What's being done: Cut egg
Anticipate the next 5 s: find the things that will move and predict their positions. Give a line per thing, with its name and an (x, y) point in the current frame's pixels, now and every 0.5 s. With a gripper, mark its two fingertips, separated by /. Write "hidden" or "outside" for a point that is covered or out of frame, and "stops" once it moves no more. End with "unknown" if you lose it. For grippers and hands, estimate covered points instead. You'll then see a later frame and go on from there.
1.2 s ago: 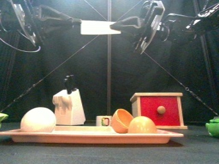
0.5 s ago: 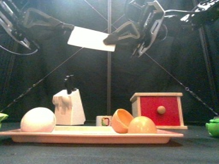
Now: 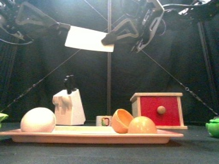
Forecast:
toy cleaver with black handle: (83, 37) (70, 42) (49, 59) (36, 75) (33, 83) (31, 87) (31, 91) (33, 94) (35, 98) (36, 101) (36, 104)
brown eggshell half: (123, 121) (123, 121) (123, 121) (123, 121) (123, 121) (123, 121) (123, 121) (123, 121) (123, 121) (122, 121) (117, 120)
left gripper: (62, 28)/(62, 31) (41, 34)/(42, 37) (12, 51)/(15, 55) (1, 64)/(3, 68) outside outside outside outside outside (0, 90)/(2, 94) outside
right gripper: (101, 42)/(103, 43) (92, 47)/(94, 48) (78, 62)/(81, 63) (67, 81)/(70, 81) (64, 90)/(67, 91) (63, 95)/(66, 96) (63, 99)/(66, 100) (64, 103)/(68, 103) (66, 106)/(70, 106) (67, 109)/(70, 109) (67, 113)/(70, 113)

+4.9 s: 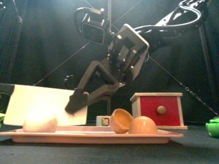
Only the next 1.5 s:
toy cleaver with black handle: (35, 102) (37, 108) (47, 93) (57, 77)
white egg: (40, 122) (33, 122) (38, 122) (42, 121)
brown eggshell half: (121, 121) (101, 115) (101, 118) (101, 121)
brown eggshell half: (143, 126) (135, 117) (135, 121) (135, 125)
pink tray: (91, 135) (86, 130) (87, 132) (88, 134)
left gripper: outside (4, 98)/(9, 102) (16, 77)/(20, 81) (29, 57)/(31, 61)
right gripper: (66, 111)/(70, 111) (68, 118)/(72, 118) (72, 105)/(76, 106) (77, 92)/(80, 93)

